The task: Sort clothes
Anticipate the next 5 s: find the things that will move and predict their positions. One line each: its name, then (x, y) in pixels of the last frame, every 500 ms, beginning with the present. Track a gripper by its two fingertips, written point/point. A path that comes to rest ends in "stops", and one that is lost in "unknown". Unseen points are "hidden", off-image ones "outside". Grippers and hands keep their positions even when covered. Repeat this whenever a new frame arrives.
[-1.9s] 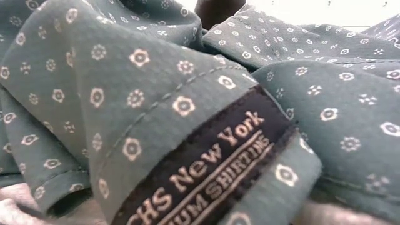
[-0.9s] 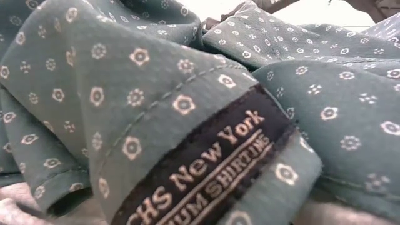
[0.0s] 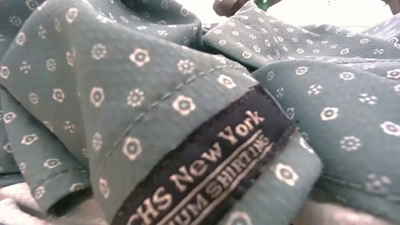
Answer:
green patterned shirt: (200, 109) (200, 109) (200, 109) (200, 109) (200, 109) (200, 109) (200, 109) (200, 109) (200, 110) (204, 110) (218, 101)
robot's left gripper: (116, 66)/(116, 65) (123, 50)/(123, 50) (124, 48)/(124, 48) (116, 34)/(116, 33) (118, 26)/(118, 26) outside (139, 38)/outside (116, 43)/(124, 13) (101, 117)/(103, 104) (101, 149)/(101, 149) outside
robot's right gripper: (207, 70)/(215, 75) (233, 18)/(239, 26) (266, 6)/(268, 20) (311, 64)/(313, 78) (308, 53)/(309, 68) (317, 44)/(316, 62) (344, 17)/(336, 41) (359, 6)/(346, 32) stops

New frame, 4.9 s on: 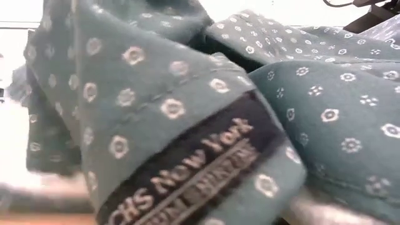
green patterned shirt: (214, 105) (234, 84) (269, 72) (233, 48) (198, 24) (171, 9) (158, 9) (165, 24) (179, 47) (172, 60) (173, 71)
robot's left gripper: (154, 14)/(154, 14) outside outside outside outside outside outside outside outside (188, 35)/(188, 35) (190, 77)/(190, 77)
robot's right gripper: (357, 5)/(346, 31) (355, 30)/(346, 52) (340, 56)/(335, 73) (325, 77)/(324, 89) (300, 89)/(304, 97) (297, 91)/(301, 98) stops

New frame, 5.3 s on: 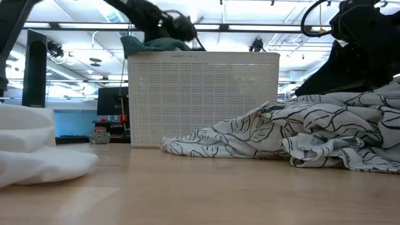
white perforated laundry basket: (203, 100) (206, 100) (209, 100) stops
robot's left gripper: (199, 94)/(199, 94) (210, 119)/(210, 119) (209, 106)/(214, 103) (210, 69)/(214, 66) (199, 26)/(200, 20) (184, 11)/(184, 4) (140, 34)/(136, 25) (128, 58)/(123, 51) (128, 59)/(123, 53) (118, 61)/(109, 51) (114, 56)/(104, 45)
robot's right gripper: (297, 94)/(301, 100) (297, 96)/(301, 102) (297, 96)/(301, 102) (297, 97)/(301, 102) (297, 97)/(302, 103) (298, 98)/(302, 104) (307, 67)/(310, 76) (318, 78)/(324, 82) (316, 90)/(324, 92) (314, 101)/(325, 103) (313, 118)/(328, 119)

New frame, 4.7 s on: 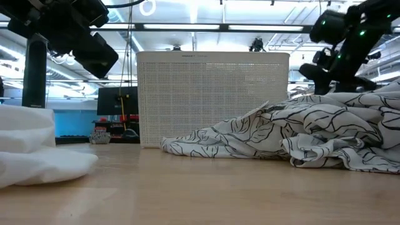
dark red sock: hidden hidden hidden hidden hidden hidden (283, 56) (247, 42) (223, 47) hidden hidden
robot's left gripper: (114, 56)/(104, 46) (114, 56)/(103, 46) (120, 57)/(110, 48) (115, 54)/(104, 45) (115, 53)/(105, 44) (117, 49)/(107, 40) (117, 50)/(106, 40) (126, 56)/(119, 49) (130, 62)/(124, 57) (129, 64)/(124, 59) (128, 67)/(122, 61)
robot's right gripper: (314, 106)/(327, 109) (306, 127)/(320, 128) (314, 140)/(327, 140) (326, 136)/(326, 136) (341, 105)/(341, 105) (313, 65)/(313, 65) (284, 36)/(284, 36) (248, 16)/(248, 16) (217, 33)/(218, 33) (218, 33)/(223, 35) (267, 33)/(276, 34)

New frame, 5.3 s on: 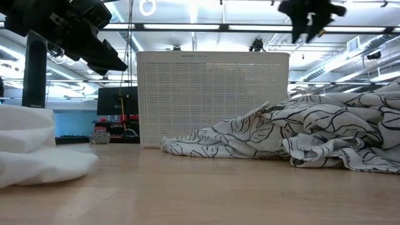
dark red sock: hidden hidden hidden hidden hidden hidden hidden (320, 75) (276, 44) (225, 41) hidden
robot's right gripper: (294, 44)/(306, 43) (309, 84)/(329, 81) (309, 116)/(331, 116) (308, 138)/(331, 139) (309, 148)/(326, 148) (316, 139)/(317, 139) (327, 116)/(327, 116) (318, 67)/(318, 67) (275, 36)/(275, 36) (219, 32)/(219, 32) (190, 61)/(190, 61)

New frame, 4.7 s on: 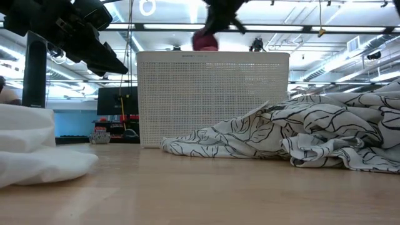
white perforated laundry basket: (212, 100) (212, 100) (217, 99) (221, 99) stops
white garment with black leaf print: (312, 130) (312, 130) (312, 130) (312, 130) (312, 130) (312, 130) (312, 130) (312, 130) (312, 136) (300, 118) (287, 99)
robot's right gripper: (203, 37)/(203, 38) (194, 80)/(194, 81) (200, 123)/(201, 123) (196, 95)/(206, 98) (217, 37)/(227, 44) (261, 18)/(268, 24) (304, 46)/(305, 55) (330, 102)/(325, 105) (335, 155)/(324, 149) (295, 149)/(295, 149) (280, 91)/(280, 91)

